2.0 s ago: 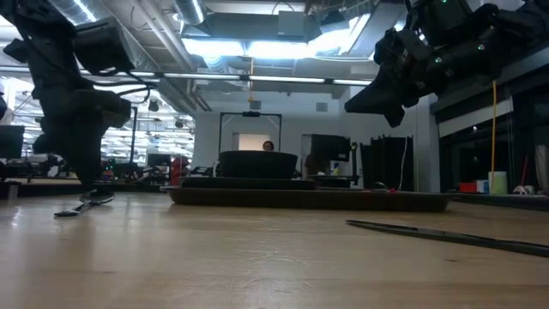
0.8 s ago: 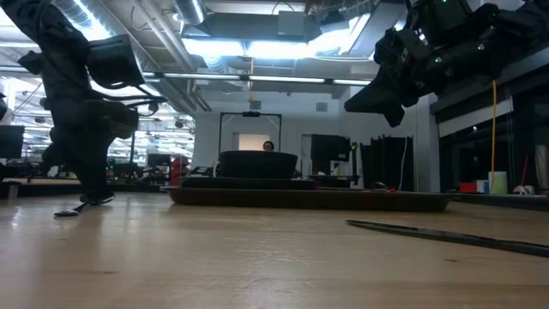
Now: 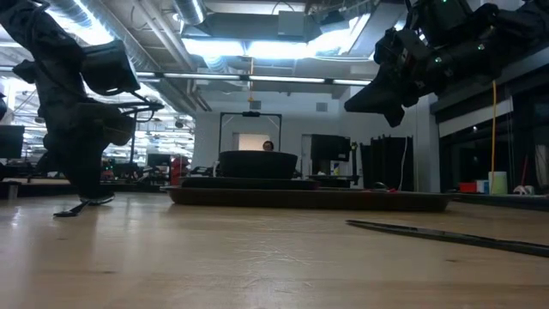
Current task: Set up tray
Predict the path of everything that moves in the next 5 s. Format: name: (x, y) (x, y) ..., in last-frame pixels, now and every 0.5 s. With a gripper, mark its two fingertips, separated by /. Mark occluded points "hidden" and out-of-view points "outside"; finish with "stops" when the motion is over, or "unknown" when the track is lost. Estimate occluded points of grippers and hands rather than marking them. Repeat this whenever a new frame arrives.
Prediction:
metal spoon: (85, 204) (83, 204) (72, 203) (74, 187) (142, 124) (194, 81) (228, 84) (253, 78) (262, 73) (259, 74) (256, 76)
robot's left gripper: (89, 202)/(95, 198) (91, 202)/(95, 198) (106, 196)/(107, 196) (132, 177)/(132, 177) (172, 104)/(172, 104) (197, 56)/(197, 55) (216, 52)/(216, 52) (248, 48)/(249, 48) (251, 40)/(251, 40) (249, 43)/(249, 43) (247, 44)/(247, 44)
robot's right gripper: (344, 105)/(344, 107) (344, 105)/(344, 107) (344, 105)/(344, 107) (344, 105)/(344, 107) (344, 105)/(344, 107) (335, 75)/(335, 75) (334, 63)/(334, 63) (306, 55)/(306, 55) (283, 53)/(284, 53) (263, 61)/(267, 62) (257, 70)/(264, 73)

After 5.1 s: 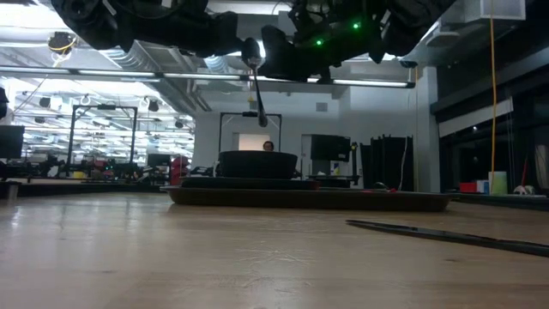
metal spoon: (256, 76) (256, 74) (256, 74) (256, 75) (255, 76) (255, 74) (257, 73) (258, 73) (255, 73) (254, 68) (260, 57)
robot's left gripper: (246, 45)/(246, 45) (246, 42)/(246, 42) (246, 42)/(246, 42) (244, 42)/(244, 42) (244, 47)/(244, 47) (243, 45)/(243, 45) (244, 44)/(244, 44) (244, 44)/(244, 44) (241, 35)/(244, 34) (230, 21)/(238, 19) (217, 16)/(220, 15)
robot's right gripper: (258, 71)/(265, 74) (254, 68)/(261, 70) (252, 74)/(258, 77) (254, 69)/(261, 71) (250, 66)/(257, 68) (252, 72)/(259, 73) (254, 72)/(257, 72) (256, 72)/(256, 72) (253, 70)/(253, 70) (251, 69)/(251, 69) (259, 52)/(259, 53)

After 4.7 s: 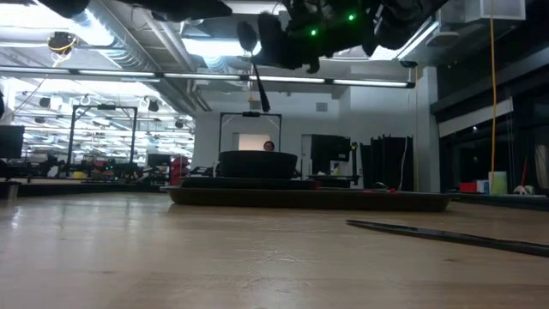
metal spoon: (254, 63) (263, 53) (282, 78) (300, 103) (318, 128) (325, 157) (328, 174) (330, 179) (331, 184) (331, 189) hidden
robot's left gripper: (223, 12)/(230, 11) (205, 27)/(206, 24) (190, 44)/(191, 42) stops
robot's right gripper: (253, 60)/(253, 60) (262, 52)/(262, 52) (297, 83)/(297, 83) (318, 113)/(318, 113) (316, 128)/(316, 128) (323, 158)/(323, 158) (327, 173)/(327, 173) (330, 173)/(330, 173) (325, 181)/(325, 181) (330, 186)/(330, 186) (327, 191)/(327, 191)

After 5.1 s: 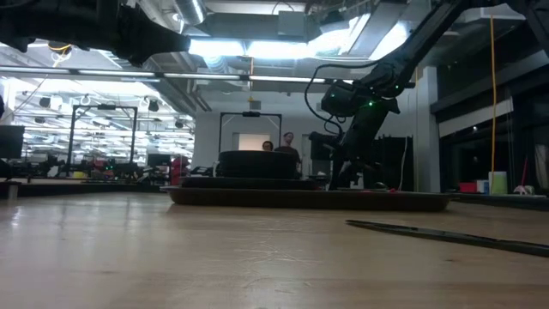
robot's left gripper: (190, 46)/(190, 43) (190, 46)/(190, 43) (190, 46)/(190, 43) (190, 47)/(190, 44) (190, 47)/(190, 44) (190, 47)/(190, 44) (190, 47)/(190, 44) (190, 45)/(190, 42) (190, 42)/(189, 38) (187, 43)/(185, 40) (209, 55)/(209, 55)
robot's right gripper: (328, 191)/(328, 191) (330, 192)/(330, 192) (331, 193)/(331, 193) (330, 193)/(332, 194) (331, 193)/(338, 196) (331, 169)/(338, 173) (330, 127)/(336, 131) (337, 100)/(341, 103) (362, 97)/(362, 98) (388, 89)/(386, 91) (408, 108)/(407, 109)

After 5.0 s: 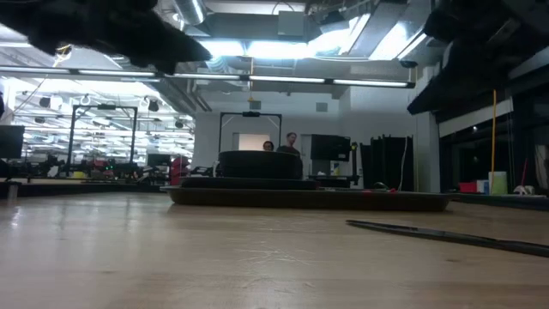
metal table knife: (463, 239) (463, 239) (463, 239) (463, 239) (463, 239) (463, 239) (463, 239) (463, 239) (461, 239) (415, 264) (425, 254)
robot's left gripper: (209, 55)/(209, 55) (258, 78)/(258, 78) (262, 41)/(262, 41) (286, 47)/(286, 47) (302, 76)/(302, 75) (302, 81)/(302, 81) (300, 84)/(300, 83) stops
robot's right gripper: (408, 108)/(407, 109) (443, 94)/(443, 95) outside outside outside outside outside outside outside outside outside

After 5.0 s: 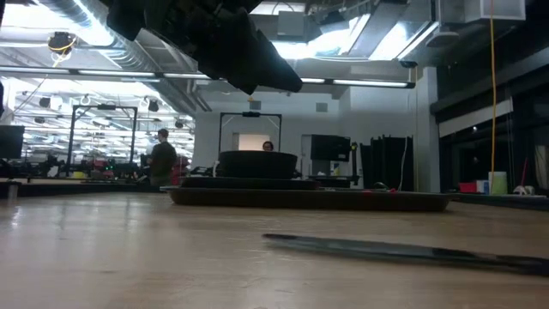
metal table knife: (425, 254) (419, 260) (413, 265) (410, 267) (410, 267) (410, 267) (411, 265) (416, 253) (432, 240) (466, 229) (477, 224)
robot's left gripper: (299, 86)/(299, 85) (299, 86)/(299, 85) (299, 86)/(299, 85) (299, 85)/(299, 85) (299, 85)/(299, 85) (299, 85)/(299, 85) (299, 85)/(299, 85) (299, 85)/(299, 85) (295, 79)/(294, 78) (286, 64)/(285, 64) (284, 81)/(284, 81)

